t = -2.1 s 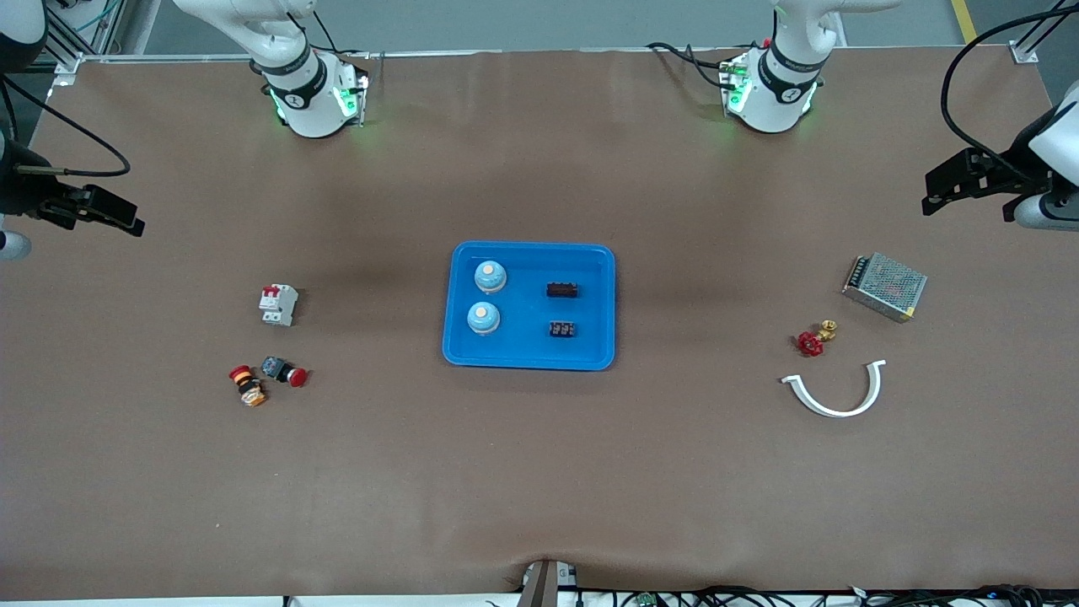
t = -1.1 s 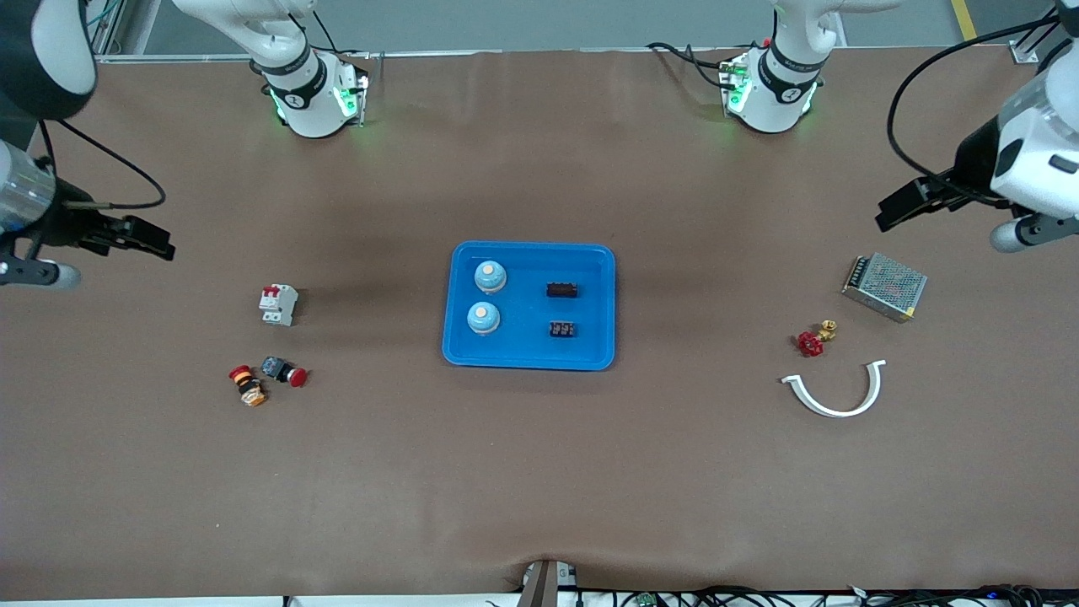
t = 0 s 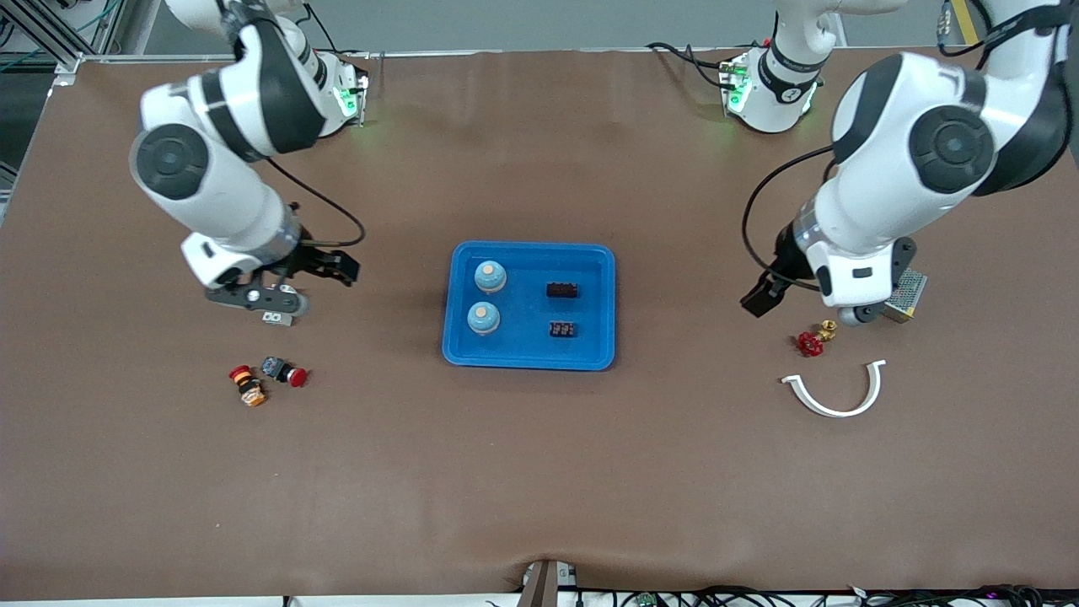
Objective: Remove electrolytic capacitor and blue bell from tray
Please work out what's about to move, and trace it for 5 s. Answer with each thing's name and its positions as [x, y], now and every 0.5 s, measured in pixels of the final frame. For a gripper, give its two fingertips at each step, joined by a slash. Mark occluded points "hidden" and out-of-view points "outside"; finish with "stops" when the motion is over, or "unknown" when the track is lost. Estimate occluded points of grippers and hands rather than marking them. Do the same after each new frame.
robot's left gripper: [749, 303]/[780, 258] [695, 322]/[715, 274] [655, 336]/[664, 287] [629, 340]/[632, 292] [605, 341]/[603, 295] [590, 339]/[586, 295] [576, 340]/[572, 296] [567, 345]/[564, 303] stops
robot's right gripper: [292, 272]/[346, 280] [359, 286]/[408, 294] [415, 297]/[461, 306] [443, 302]/[486, 312] [452, 312]/[495, 322] [459, 313]/[501, 323] [457, 316]/[499, 326] [460, 317]/[501, 326] [461, 317]/[501, 326] stops

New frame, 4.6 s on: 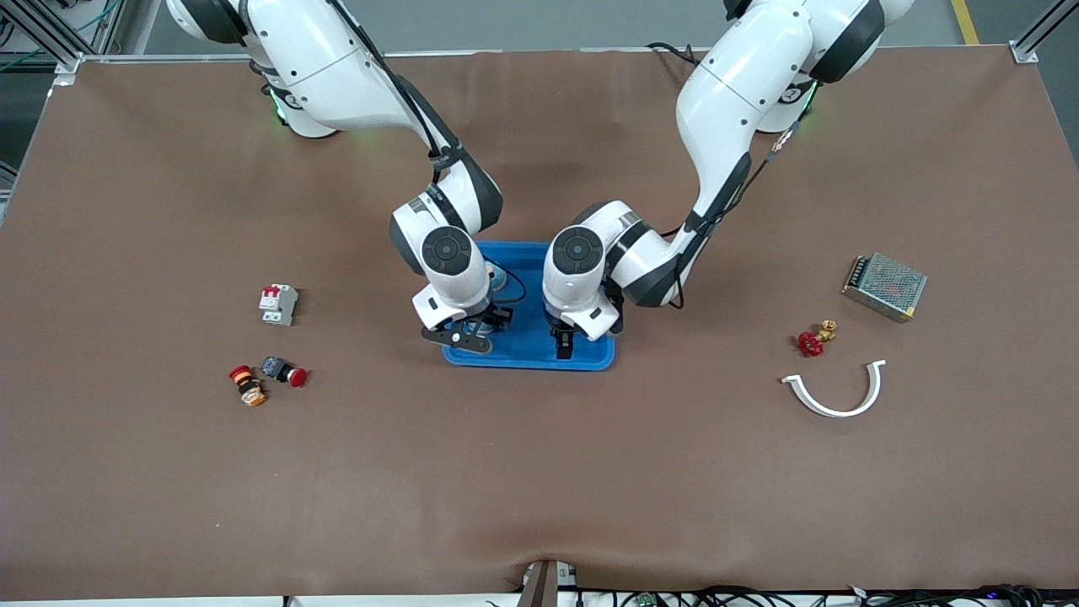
blue bell: [484, 319] [484, 319] [444, 315] [359, 313] [236, 316] [172, 318] [173, 323] [184, 329] [200, 327] stops
robot's left gripper: [562, 349]/[561, 308] [561, 350]/[560, 309] [561, 346]/[561, 319] [562, 341]/[561, 326] [565, 342]/[565, 327] [565, 338]/[566, 323] [572, 335]/[575, 319] [616, 331]/[625, 315] [669, 310]/[685, 299] [718, 292]/[736, 286] [719, 276]/[737, 276]
robot's right gripper: [468, 320]/[496, 326] [469, 321]/[497, 327] [452, 317]/[483, 321] [314, 317]/[351, 310] [183, 327]/[219, 312] [151, 328]/[185, 311] [158, 334]/[187, 316] [171, 342]/[198, 324] [185, 339]/[211, 321] stops

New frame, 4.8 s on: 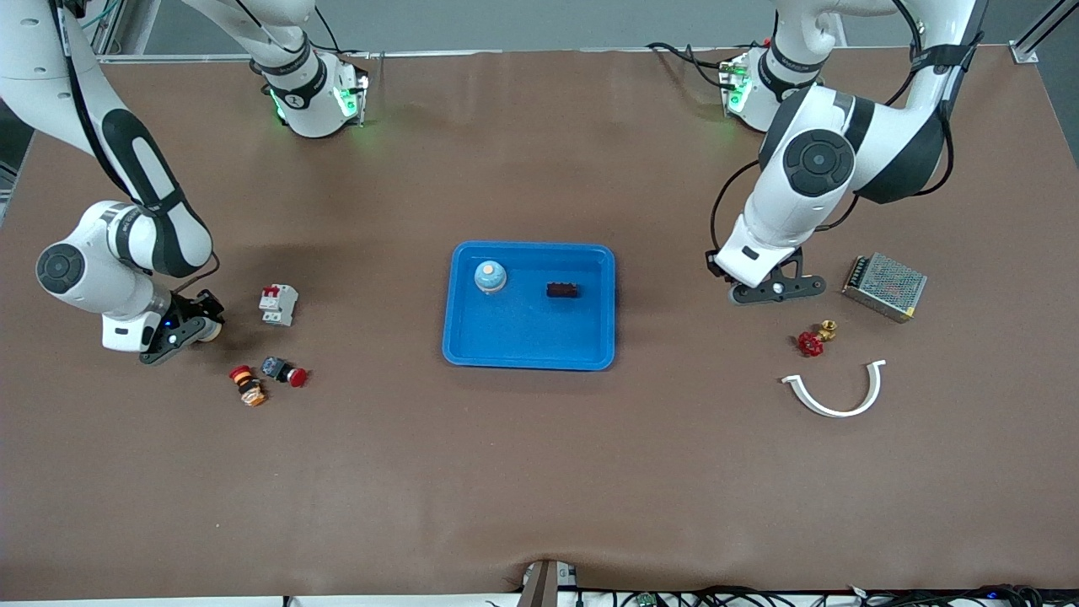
robot's left gripper: [727, 278]/[746, 275] [717, 271]/[735, 273] [709, 273]/[725, 276] [705, 274]/[721, 277] [704, 277]/[719, 281] [712, 281]/[728, 283] [712, 286]/[728, 289] [708, 293]/[723, 296] stops
robot's right gripper: [192, 337]/[217, 320] [181, 338]/[219, 315] [207, 311]/[254, 300] [323, 282]/[373, 285] [401, 264]/[450, 274] [448, 264]/[493, 273] [472, 261]/[514, 270] [469, 267]/[510, 276] stops

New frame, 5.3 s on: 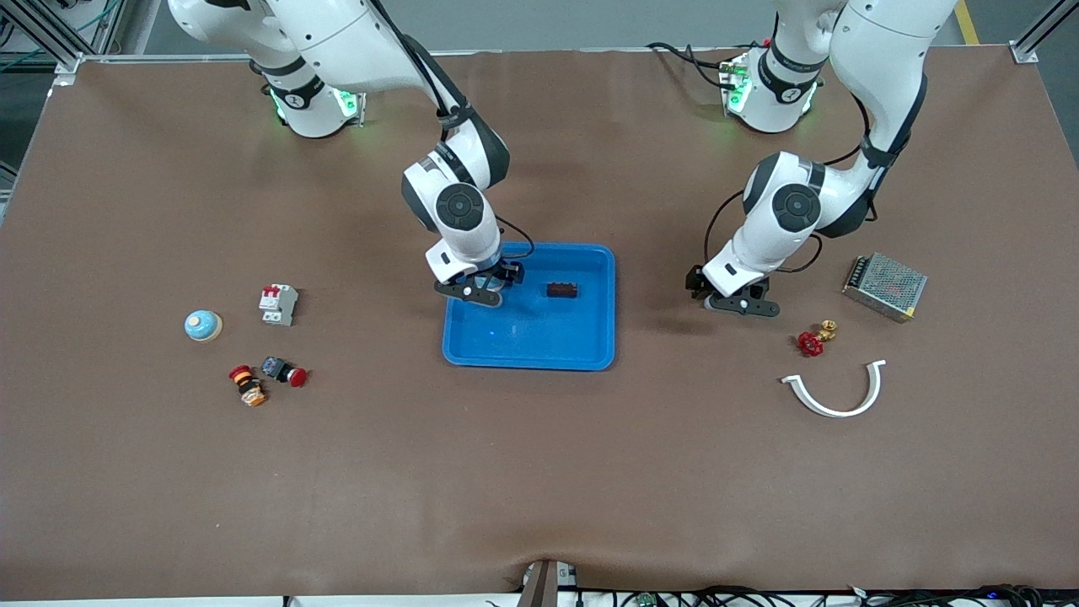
blue bell: [489, 277] [491, 277] [493, 277] [477, 261] [395, 260] [320, 286] [311, 304] [317, 318] [322, 331] stops
robot's left gripper: [696, 295]/[732, 300] [693, 303]/[734, 302] [677, 307]/[717, 294] [648, 307]/[679, 281] [622, 303]/[644, 268] [584, 298]/[594, 258] [565, 303]/[570, 262] [562, 310]/[565, 270] [558, 311]/[562, 271] [559, 314]/[562, 275] [560, 307]/[562, 292]
robot's right gripper: [472, 272]/[509, 281] [477, 275]/[506, 281] [481, 276]/[510, 282] [469, 249]/[503, 255] [373, 253]/[411, 252] [299, 282]/[337, 277] [284, 310]/[320, 303] [296, 323]/[330, 317] [307, 332]/[339, 325] [312, 338]/[342, 331] [314, 339]/[344, 331]

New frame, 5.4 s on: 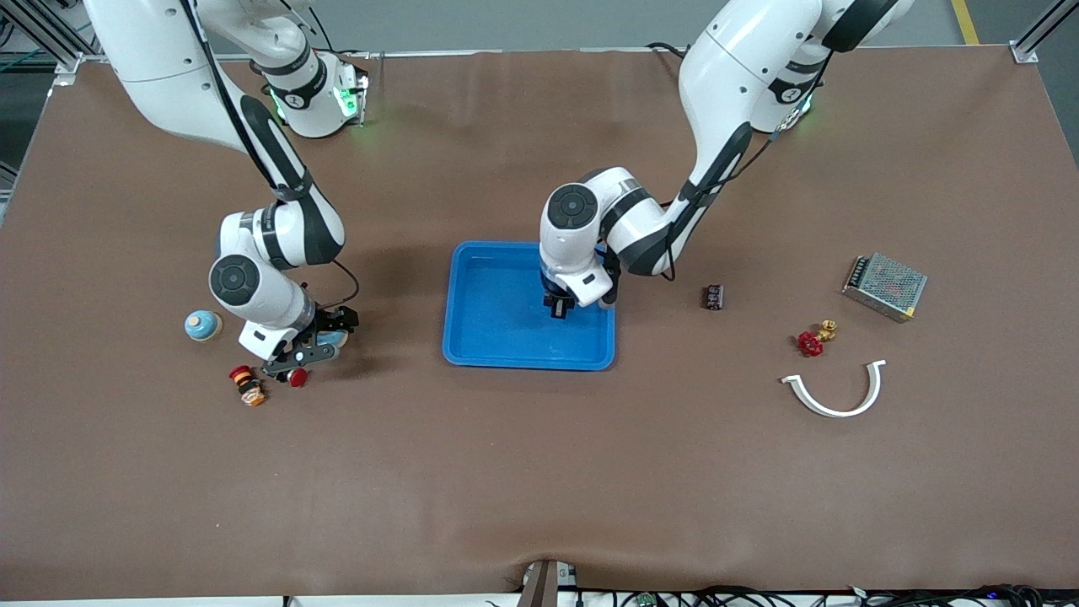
robot's left gripper: [559, 310]/[561, 296] [574, 318]/[577, 303] [598, 313]/[608, 300] [633, 309]/[649, 300] [672, 306]/[690, 303] [705, 320]/[722, 321] [716, 330]/[733, 332] [708, 338]/[724, 340] [706, 344]/[723, 346] [704, 350]/[720, 352] [699, 351]/[725, 354]
robot's right gripper: [306, 338]/[348, 328] [291, 319]/[336, 308] [257, 274]/[308, 263] [203, 224]/[261, 215] [111, 207]/[177, 205] [57, 227]/[126, 230] [57, 247]/[126, 249] [29, 230]/[100, 235] [31, 229]/[101, 233] stops

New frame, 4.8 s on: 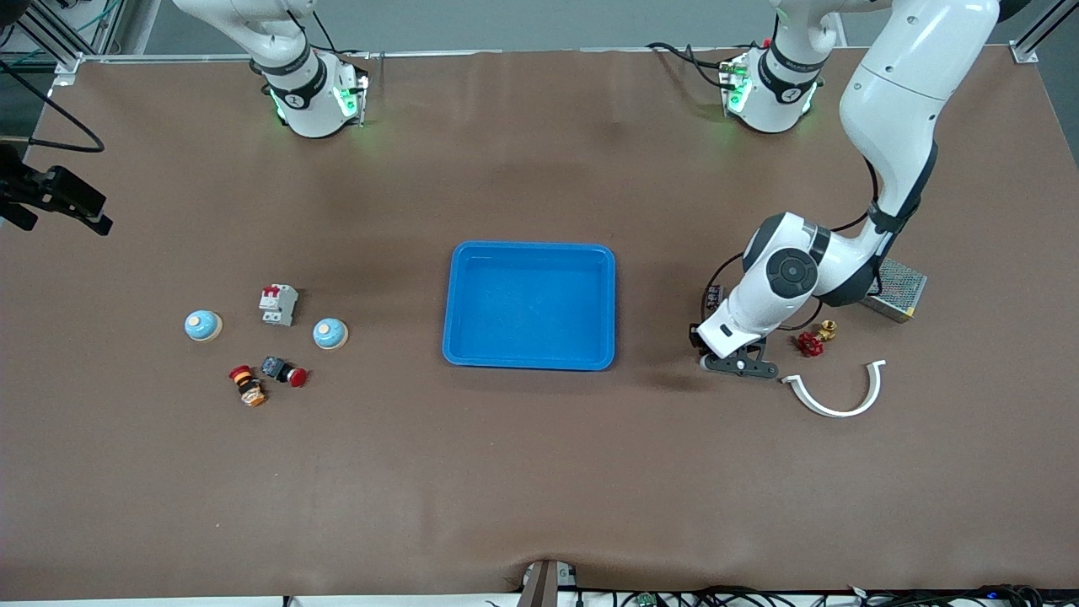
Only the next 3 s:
robot's left gripper: [703, 351]/[719, 353] [694, 353]/[736, 356] [747, 375]/[794, 374] [777, 383]/[826, 381] [834, 364]/[889, 360] [876, 302]/[940, 298] [920, 234]/[991, 234]

